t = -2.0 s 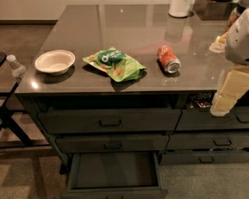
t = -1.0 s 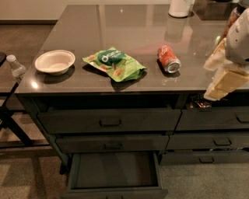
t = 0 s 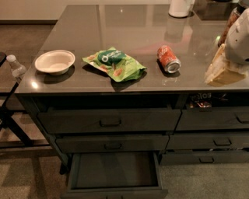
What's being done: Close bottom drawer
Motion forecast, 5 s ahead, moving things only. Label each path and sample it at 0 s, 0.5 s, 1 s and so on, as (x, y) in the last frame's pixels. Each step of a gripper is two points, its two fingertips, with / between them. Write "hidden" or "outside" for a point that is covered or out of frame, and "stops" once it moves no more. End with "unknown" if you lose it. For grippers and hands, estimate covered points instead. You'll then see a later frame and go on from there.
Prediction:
robot gripper: (206, 77)/(208, 82) (201, 111)/(203, 115) (195, 145)/(198, 149) (195, 154)/(199, 159) (193, 175)/(197, 179) (192, 195)/(195, 197) outside outside outside outside outside

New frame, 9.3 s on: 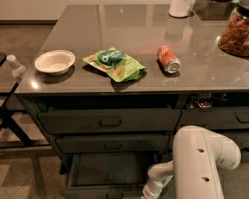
dark gray drawer with black handle: (115, 174) (115, 172) (114, 171) (115, 167) (115, 164) (114, 163) (114, 161) (114, 160) stops
robot gripper: outside outside outside (140, 189)/(143, 194) (140, 185)/(142, 189) (139, 182)/(142, 186) (140, 178)/(142, 182) (142, 178)/(144, 182) (144, 179)/(146, 183) (146, 179)/(147, 183) (143, 176)/(145, 180)

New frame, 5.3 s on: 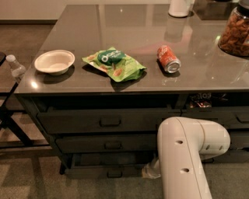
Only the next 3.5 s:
dark gray drawer with black handle: (114, 158) (114, 156) (114, 154) (114, 153) (114, 152) (114, 150) stops
robot gripper: (142, 173)/(143, 177) (142, 171)/(143, 175) (141, 169)/(143, 173) (141, 167)/(142, 170) (140, 164)/(142, 168) (141, 164)/(143, 168) stops

